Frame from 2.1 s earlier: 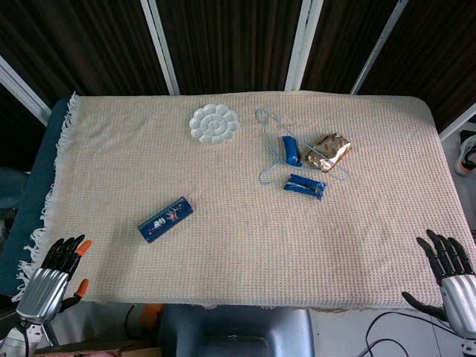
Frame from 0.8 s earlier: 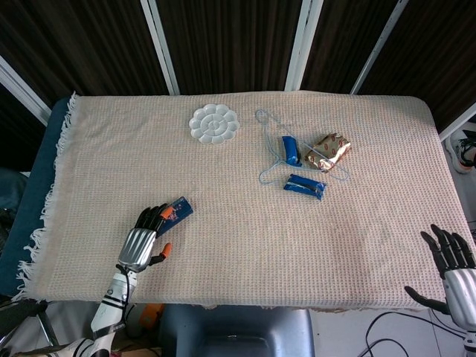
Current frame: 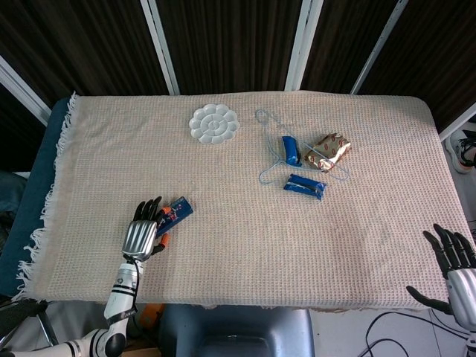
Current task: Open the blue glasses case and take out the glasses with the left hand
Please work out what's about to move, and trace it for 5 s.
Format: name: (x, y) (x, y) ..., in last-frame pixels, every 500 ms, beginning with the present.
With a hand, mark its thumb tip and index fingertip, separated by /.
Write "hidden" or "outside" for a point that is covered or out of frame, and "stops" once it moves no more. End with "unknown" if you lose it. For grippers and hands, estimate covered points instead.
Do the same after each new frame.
blue glasses case: (166, 219) (166, 219) (166, 219) (165, 219) (164, 216) (161, 210) (161, 210) (161, 213) (161, 227) (174, 245) (179, 247)
wire-rimmed glasses: hidden hidden hidden hidden hidden (165, 219) (165, 219) (166, 221) (170, 229) (183, 236) (185, 235)
left robot hand: (167, 234)/(169, 209) (163, 233)/(165, 208) (161, 231)/(164, 210) (161, 229)/(164, 212) (157, 221)/(159, 205) (148, 211)/(147, 185) (143, 224)/(152, 215) (138, 236)/(148, 230) (155, 250)/(166, 247) (185, 256)/(197, 249) (196, 242)/(203, 243)
right robot hand: (407, 287)/(424, 231) (408, 287)/(425, 232) (406, 287)/(423, 231) (406, 287)/(423, 231) (406, 287)/(423, 231) (406, 288)/(423, 232) (405, 290)/(420, 234) (405, 290)/(420, 234) (405, 290)/(420, 234) (411, 289)/(432, 234) (416, 290)/(439, 234)

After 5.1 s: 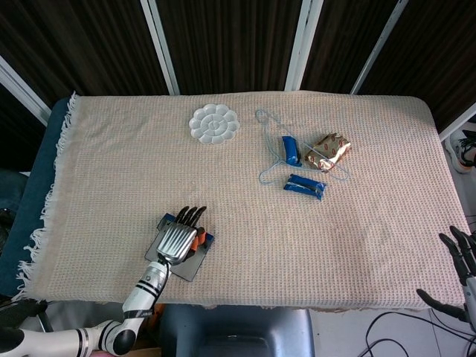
blue glasses case: (179, 247) (180, 242) (183, 237) (183, 237) (183, 237) (183, 237) (183, 237) (183, 237) (183, 233) (178, 221) (173, 213)
wire-rimmed glasses: (184, 234) (182, 227) (183, 222) (183, 222) (183, 222) (183, 222) (183, 223) (183, 223) (183, 220) (178, 210) (175, 216)
left robot hand: (197, 238)/(202, 242) (193, 223)/(199, 226) (188, 220)/(196, 201) (185, 220)/(190, 202) (182, 221)/(186, 204) (181, 219)/(184, 207) (181, 219)/(183, 208) (182, 218)/(184, 208) (183, 215)/(185, 206) (176, 204)/(178, 194) (169, 196)/(171, 186)

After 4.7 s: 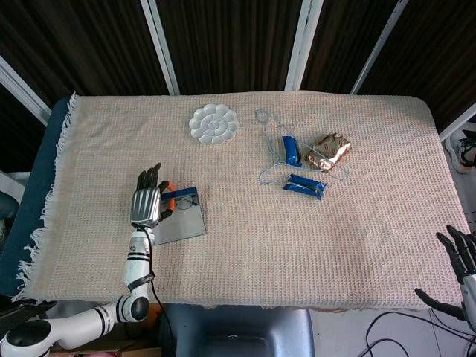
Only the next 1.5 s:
blue glasses case: (176, 216) (171, 210) (162, 194) (158, 190)
wire-rimmed glasses: (176, 205) (175, 224) stops
left robot hand: (172, 199)/(174, 189) (167, 194)/(169, 184) (158, 178)/(159, 168) (156, 184)/(152, 152)

